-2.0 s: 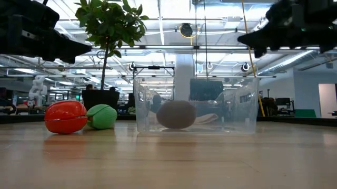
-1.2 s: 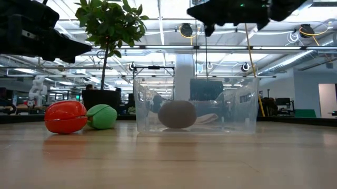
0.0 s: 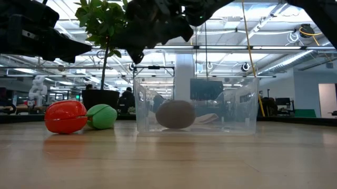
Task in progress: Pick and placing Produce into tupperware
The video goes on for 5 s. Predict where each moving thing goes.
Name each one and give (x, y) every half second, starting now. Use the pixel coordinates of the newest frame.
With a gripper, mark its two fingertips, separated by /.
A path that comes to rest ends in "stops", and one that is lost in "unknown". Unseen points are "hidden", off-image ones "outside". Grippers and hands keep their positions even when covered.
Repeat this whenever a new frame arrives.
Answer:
red toy tomato: (66, 117) (66, 117) (66, 117) (66, 117) (66, 117) (66, 117) (66, 117) (66, 117) (65, 117) (62, 117) (19, 117)
clear plastic container: (196, 106) (196, 106) (196, 106) (196, 106) (196, 106) (196, 106) (197, 106) (199, 106) (200, 106) (205, 106) (205, 106)
robot's right gripper: (112, 42)/(112, 42) (95, 74)/(95, 74) (92, 80)/(88, 78) (90, 76)/(81, 74) (80, 72)/(73, 69) (76, 85)/(73, 82) (73, 96)/(72, 92) (71, 109)/(71, 102) (77, 117)/(74, 108) (79, 123)/(75, 113) (72, 114)/(72, 112)

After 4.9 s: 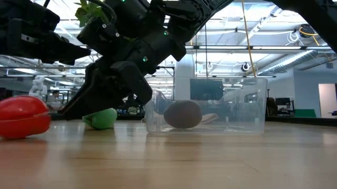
robot's left gripper: (89, 52)/(89, 52) (89, 52)/(89, 52) (89, 52)/(89, 52) (91, 51)/(91, 51) (91, 52)/(91, 52) (91, 53)/(91, 53) (91, 55)/(91, 55) (91, 55)/(91, 55) (91, 55)/(91, 55) (92, 56)/(91, 56) (91, 60)/(91, 60)
robot's right gripper: (74, 116)/(72, 112) (72, 113)/(72, 112) (72, 113)/(72, 112) (78, 41)/(78, 41) (116, 56)/(116, 56) (116, 60)/(115, 59) (137, 0)/(137, 0) outside outside (244, 18)/(244, 18) (247, 32)/(247, 32)

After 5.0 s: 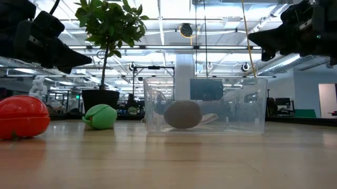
robot's left gripper: (91, 60)/(91, 60) (90, 54)/(90, 54) (95, 39)/(95, 39) (103, 33)/(100, 27) (107, 37)/(104, 23) (111, 63)/(116, 52) (98, 92)/(108, 83) (111, 88)/(123, 77) (108, 88)/(124, 77) (97, 91)/(122, 77) (82, 115)/(106, 107)

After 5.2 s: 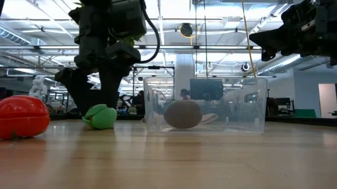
green toy corn in husk: (101, 117) (101, 117) (102, 117) (102, 116) (102, 113) (119, 90) (148, 49) (163, 32) (176, 21) (181, 13) (183, 10)
robot's left gripper: (84, 116)/(108, 109) (94, 116)/(116, 110) (93, 119)/(116, 114) (94, 131)/(115, 128) (100, 127)/(109, 126) (116, 104)/(125, 100) (150, 60)/(157, 54) (166, 46)/(172, 38) (179, 32)/(185, 24) (186, 22)/(192, 14) (188, 18)/(194, 10)
robot's right gripper: (248, 37)/(248, 37) (248, 37)/(248, 37) (248, 37)/(248, 37) (248, 37)/(248, 37) (248, 37)/(248, 37) (248, 39)/(248, 39) (238, 38)/(234, 42) (206, 31)/(200, 41) (197, 13)/(191, 26) (195, 6)/(188, 21) (193, 1)/(186, 15)

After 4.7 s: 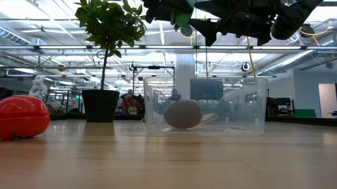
robot's left gripper: (187, 21)/(192, 13) (188, 18)/(194, 9) (189, 17)/(195, 8) (189, 17)/(195, 9) (188, 18)/(194, 11) (186, 15)/(193, 5) (183, 13)/outside (168, 10)/outside (143, 14)/(150, 4) (130, 25)/(132, 23) outside
robot's right gripper: (193, 3)/(186, 17) outside/(187, 12) outside/(181, 9) outside/(171, 8) outside/(171, 8) outside/(171, 6) stops

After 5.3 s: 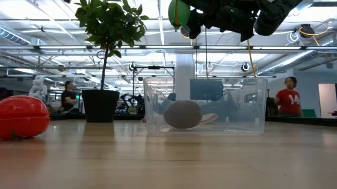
green toy corn in husk: (179, 12) (180, 11) (180, 11) (180, 11) (180, 11) (180, 11) hidden hidden hidden (220, 11) (222, 40)
robot's left gripper: outside (111, 15)/(111, 15) (104, 45)/(104, 45) (91, 28)/(91, 28) (92, 53)/(92, 53) (91, 72)/(91, 72) stops
robot's right gripper: outside/(172, 5) outside/(172, 4) outside/(172, 4) outside/(172, 4) outside/(172, 4) outside/(172, 5) outside/(173, 4) outside outside outside/(206, 7) (214, 31)/(208, 41)

